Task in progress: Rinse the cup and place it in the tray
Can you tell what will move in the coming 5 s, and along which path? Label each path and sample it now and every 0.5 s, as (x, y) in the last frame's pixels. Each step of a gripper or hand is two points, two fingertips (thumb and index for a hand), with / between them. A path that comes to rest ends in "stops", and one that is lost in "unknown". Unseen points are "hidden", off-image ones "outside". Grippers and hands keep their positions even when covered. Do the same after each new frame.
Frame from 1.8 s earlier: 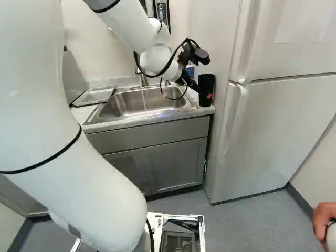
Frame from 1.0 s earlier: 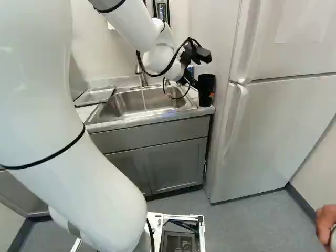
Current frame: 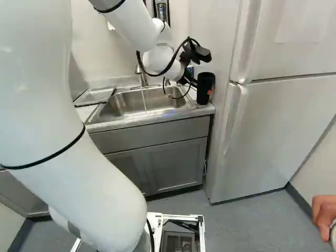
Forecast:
black cup: (205, 88) (203, 84) (193, 76) (188, 73) (183, 70) (177, 69) (171, 69) (167, 70) (163, 74) (161, 79) (159, 88)
black robot gripper: (211, 93)/(206, 86) (208, 89)/(204, 81) (200, 81)/(193, 74) (194, 77)/(186, 71) (189, 74)/(180, 69) (184, 72)/(174, 68) (178, 71)/(166, 69) (173, 70)/(161, 70) (170, 73)/(157, 74) (167, 77)/(154, 80) (166, 85)/(153, 89)
human hand on the right: (334, 218)/(326, 240) (335, 219)/(330, 239) (335, 219)/(332, 241) (335, 225)/(332, 247) (335, 229)/(331, 250) (335, 231)/(332, 251) (335, 229)/(333, 249) (335, 228)/(333, 247) (335, 228)/(333, 246) (335, 227)/(334, 245) (335, 232)/(332, 250)

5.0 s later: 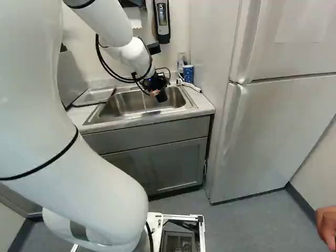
black cup: (159, 88) (154, 90) (150, 92) (148, 92) (146, 92) stops
black robot gripper: (166, 85)/(153, 89) (161, 87)/(148, 91) (156, 89)/(143, 92) (155, 90)/(141, 92) (153, 90)/(139, 92) stops
human hand on the right: (335, 232)/(332, 250) (335, 235)/(329, 251) (335, 237)/(328, 251) (335, 237)/(328, 251) (335, 236)/(328, 251) (335, 237)/(327, 251) (335, 238)/(326, 251) (335, 239)/(324, 251) (333, 237)/(321, 251) (330, 224)/(318, 240) (324, 195)/(316, 210)

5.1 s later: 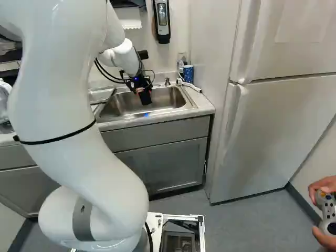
human hand on the right: (323, 189)/(315, 204) (323, 183)/(320, 198) (327, 188)/(320, 201) (330, 190)/(323, 204) (333, 191)/(327, 208) (334, 191)/(327, 210) (333, 193)/(320, 206) (330, 191)/(316, 201) (327, 187)/(314, 197) (327, 186)/(315, 198) (328, 187)/(317, 199)
human hand on the left: (335, 231)/(313, 228) (335, 220)/(316, 216) (335, 227)/(317, 222) (335, 233)/(323, 227) (335, 239)/(328, 233) (335, 243)/(330, 236) (335, 238)/(323, 233) (335, 231)/(319, 226) (335, 225)/(317, 221) stops

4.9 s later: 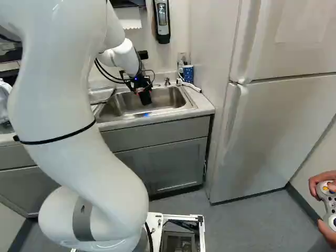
black cup: (144, 91) (144, 91) (138, 91) (132, 92) (125, 92) (122, 86) (119, 80) (116, 73) (114, 69) (113, 66) (112, 66)
black robot gripper: (151, 88)/(138, 91) (151, 88)/(138, 91) (145, 89)/(131, 92) (139, 89)/(125, 93) (132, 89)/(119, 93) (129, 83)/(116, 87) (127, 77)/(113, 81) (124, 71)/(110, 75) (121, 67)/(107, 70) (120, 64)/(106, 67) (120, 65)/(105, 66)
human hand on the right: (328, 187)/(317, 200) (327, 186)/(316, 197) (328, 189)/(314, 198) (328, 193)/(312, 199) (329, 196)/(311, 200) (328, 194)/(310, 198) (327, 192)/(310, 197) (326, 191)/(309, 198) (323, 187)/(307, 198) (321, 183)/(307, 198) (324, 185)/(313, 202)
human hand on the left: (335, 225)/(319, 220) (335, 225)/(318, 220) (335, 227)/(317, 222) (335, 229)/(316, 225) (335, 232)/(316, 227) (335, 229)/(314, 224) (335, 227)/(312, 220) (335, 225)/(313, 216) (329, 219)/(310, 217) (321, 213)/(308, 221) (324, 217)/(313, 225)

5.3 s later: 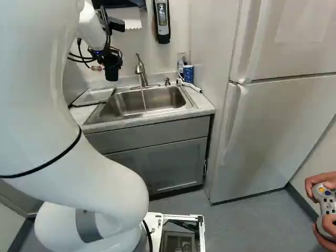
black robot gripper: (120, 67)/(105, 65) (119, 69)/(106, 62) (118, 70)/(107, 60) (117, 71)/(109, 59) (115, 71)/(111, 58) (113, 72)/(113, 57) (111, 71)/(115, 57) stops
human hand on the right: (325, 185)/(314, 202) (325, 184)/(313, 200) (324, 188)/(316, 205) (322, 188)/(314, 205) (320, 187)/(312, 204) (319, 186)/(312, 204) (318, 185)/(311, 203) (319, 184)/(309, 201) (320, 184)/(309, 201) (321, 183)/(308, 200) (321, 182)/(308, 198)
human hand on the left: (324, 217)/(314, 225) (326, 217)/(316, 226) (327, 222)/(318, 231) (326, 221)/(316, 230) (325, 220)/(316, 230) (325, 220)/(316, 230) (326, 220)/(314, 229) (333, 226)/(310, 228) (331, 227)/(308, 228) (329, 224)/(308, 226) (328, 222)/(307, 224)

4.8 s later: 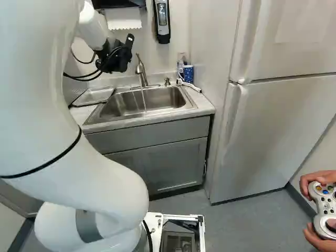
black robot gripper: (110, 71)/(116, 57) (109, 71)/(116, 58) (109, 71)/(116, 58) (109, 71)/(116, 58) (110, 71)/(115, 58) (112, 72)/(113, 57) (114, 72)/(111, 57) (116, 71)/(109, 59) (118, 70)/(107, 60) (119, 69)/(106, 62) (120, 67)/(105, 63)
human hand on the right: (321, 183)/(308, 199) (321, 180)/(307, 197) (320, 179)/(306, 196) (320, 178)/(306, 196) (316, 178)/(304, 196) (311, 178)/(302, 196) (309, 180)/(302, 197) (319, 191)/(308, 203) (329, 203)/(315, 208) stops
human hand on the left: (328, 222)/(308, 225) (328, 221)/(305, 222) (327, 220)/(303, 222) (325, 220)/(303, 222) (324, 223)/(302, 223) (323, 226)/(301, 225) (323, 230)/(302, 228) (329, 238)/(311, 234) (334, 245)/(320, 241) (335, 246)/(318, 243) (335, 246)/(315, 245)

